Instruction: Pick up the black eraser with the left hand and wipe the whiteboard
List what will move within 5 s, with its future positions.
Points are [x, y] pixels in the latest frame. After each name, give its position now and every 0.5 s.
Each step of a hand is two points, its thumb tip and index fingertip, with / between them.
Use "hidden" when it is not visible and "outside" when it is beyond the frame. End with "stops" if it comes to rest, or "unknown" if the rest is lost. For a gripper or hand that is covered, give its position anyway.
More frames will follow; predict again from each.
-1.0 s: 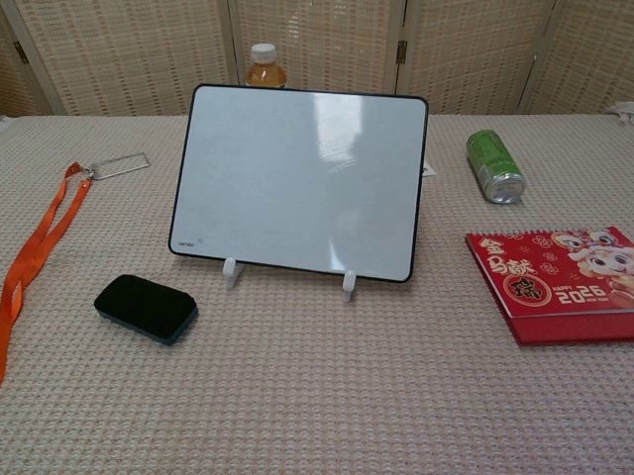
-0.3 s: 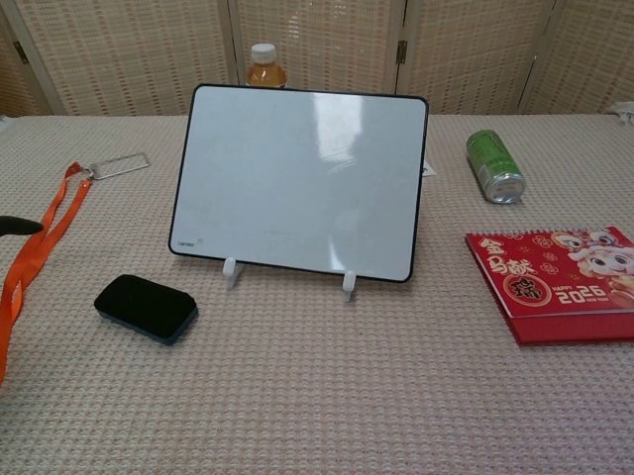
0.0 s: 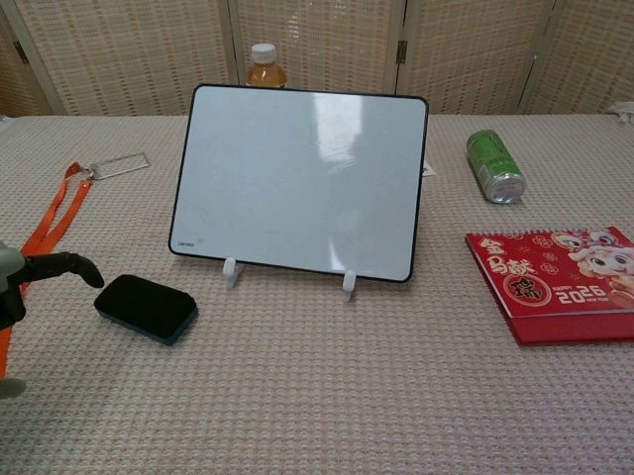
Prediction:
black eraser: [146, 309] [146, 309] [146, 309] [144, 310] [156, 274] [194, 218] [240, 169] [264, 167] [274, 175] stops
left five-fingered robot hand: [22, 386]/[100, 284] [107, 337]/[156, 283] [119, 326]/[161, 279] [124, 323]/[158, 287] [138, 290]/[168, 249] [179, 237]/[200, 191] [228, 190]/[240, 142] [250, 187]/[261, 142] [259, 194]/[271, 145] [260, 204]/[276, 134] [260, 214]/[278, 121]

